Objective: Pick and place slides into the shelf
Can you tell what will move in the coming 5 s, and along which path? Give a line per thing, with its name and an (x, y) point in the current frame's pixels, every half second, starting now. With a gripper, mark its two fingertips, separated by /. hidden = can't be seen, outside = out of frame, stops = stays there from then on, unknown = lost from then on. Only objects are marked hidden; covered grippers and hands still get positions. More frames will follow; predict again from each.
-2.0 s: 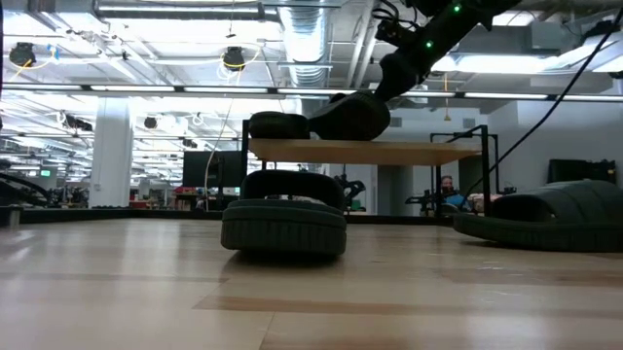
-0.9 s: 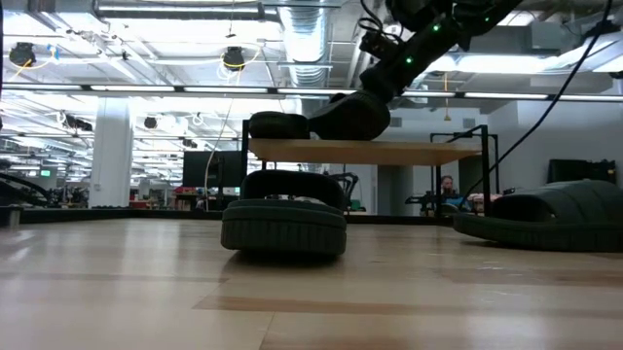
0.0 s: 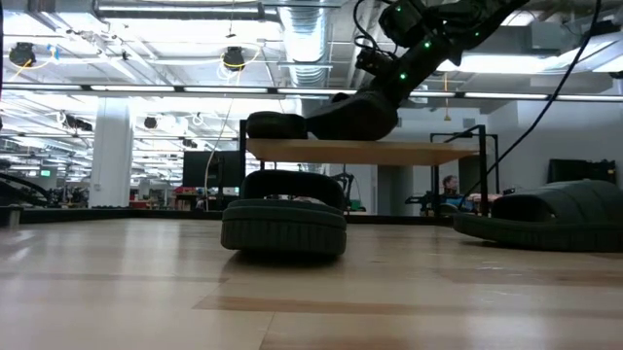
dark green slide sandal: (351, 117) (351, 116) (350, 107) (350, 99) (355, 99) (351, 97) (349, 100) (337, 122) (330, 123) stops
dark green slide sandal: (277, 125) (272, 125) (272, 125) (272, 125) (272, 125) (272, 125) (272, 125) (269, 125) (262, 125) stops
wooden shelf with black metal frame: (362, 167) (356, 167) (356, 167) (356, 167) (356, 167) (356, 167) (356, 167) (353, 167) (346, 167) stops
robot's right gripper: (354, 124)/(355, 123) (354, 116)/(354, 116) (361, 116)/(361, 116) (363, 99)/(363, 99) (365, 95)/(365, 95) (364, 94)/(364, 94) (362, 101)/(362, 101) (349, 125)/(349, 125) (339, 126)/(342, 125) (338, 126)/(348, 120) (340, 89)/(348, 82)

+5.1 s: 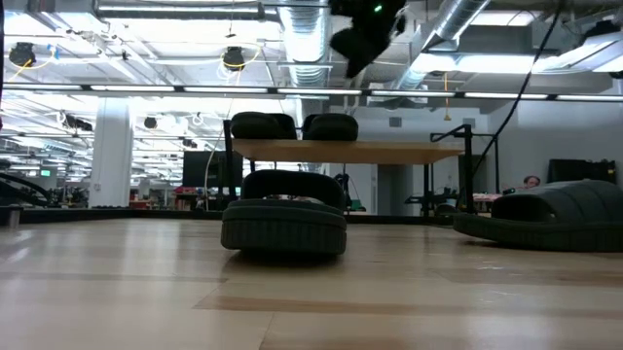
dark green slide sandal: (330, 126) (330, 126) (330, 126) (326, 126) (317, 126) (313, 126) stops
robot's right gripper: (351, 79)/(356, 75) (368, 104)/(368, 104) (365, 140)/(365, 140) (354, 149)/(354, 149) (344, 143)/(344, 143) (340, 141)/(340, 141) (352, 138)/(352, 138) (387, 37)/(387, 37) (439, 63)/(439, 63) (514, 126)/(514, 126) (590, 155)/(590, 155)

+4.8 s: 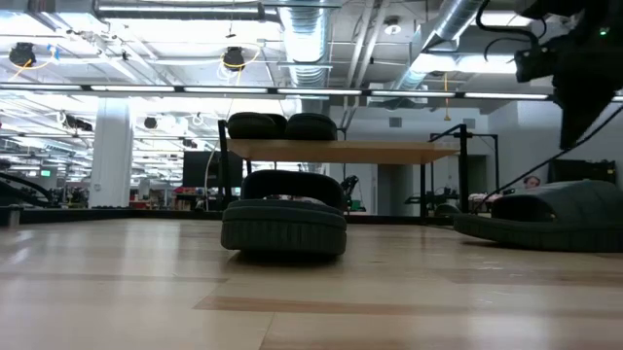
dark green slide sandal: (560, 218) (560, 218) (560, 218) (559, 218) (556, 219) (552, 220) (551, 221) (551, 221) (551, 221) (545, 217) (535, 185)
robot's right gripper: (567, 147)/(567, 147) outside outside (604, 205)/(604, 205) (566, 160)/(566, 160) (552, 153)/(552, 153) (548, 149)/(545, 149) (582, 157)/(553, 154) (579, 182)/(544, 173) (538, 200)/(517, 192) (518, 181)/(518, 180)

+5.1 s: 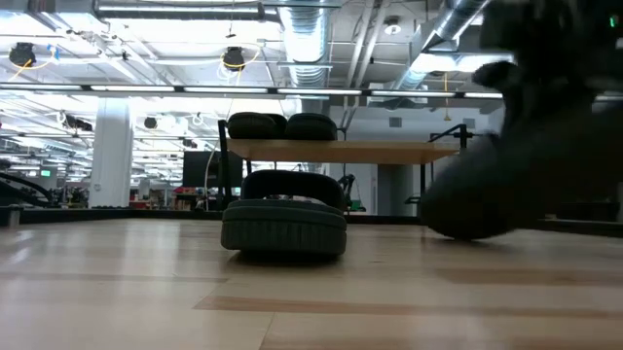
dark green slide sandal: (533, 175) (476, 81) (409, 80) (369, 87) (368, 94) (366, 104) (363, 114) (362, 120) (362, 122) (359, 125) (357, 126)
robot's right gripper: (505, 158)/(504, 158) (452, 52)/(452, 52) (407, 63)/(407, 63) (369, 74)/(369, 74) (373, 83)/(373, 83) (370, 95)/(370, 95) (367, 106)/(367, 106) (368, 110)/(368, 110) (366, 111)/(366, 111) (364, 117)/(364, 115) (366, 121)/(366, 118)

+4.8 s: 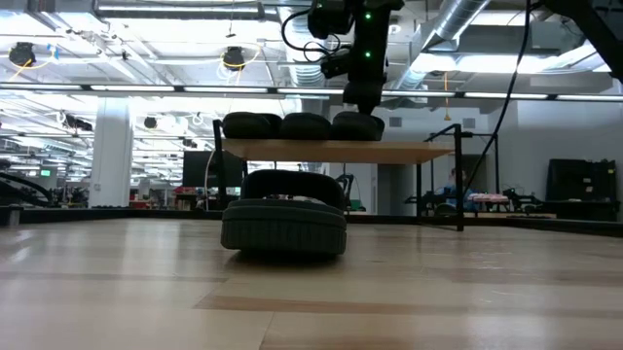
robot's right gripper: (365, 120)/(366, 118) (366, 120)/(366, 117) (356, 118)/(356, 115) (357, 118)/(357, 116) (356, 122)/(356, 118) (361, 116)/(361, 103) (374, 42)/(382, 35) (437, 18)/(447, 24) (407, 22)/(413, 37) (354, 39)/(363, 54) (368, 117)/(377, 130)

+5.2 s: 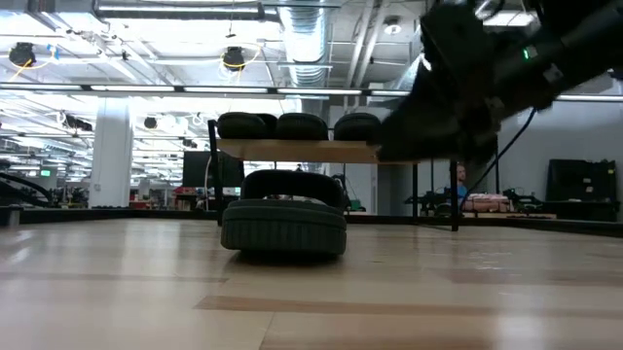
dark green slide sandal: (285, 214) (285, 214) (285, 214) (288, 213) (292, 211) (303, 213) (324, 207) (338, 191) (382, 109) (406, 48) (403, 29)
robot's right gripper: (369, 140)/(379, 154) (342, 193)/(352, 202) (335, 194)/(346, 202) (332, 193)/(344, 201) (329, 193)/(342, 201) (339, 203)/(339, 204) (332, 192)/(332, 192) (335, 186)/(335, 186) (364, 119)/(364, 119) (424, 38)/(424, 38) (413, 18)/(413, 18)

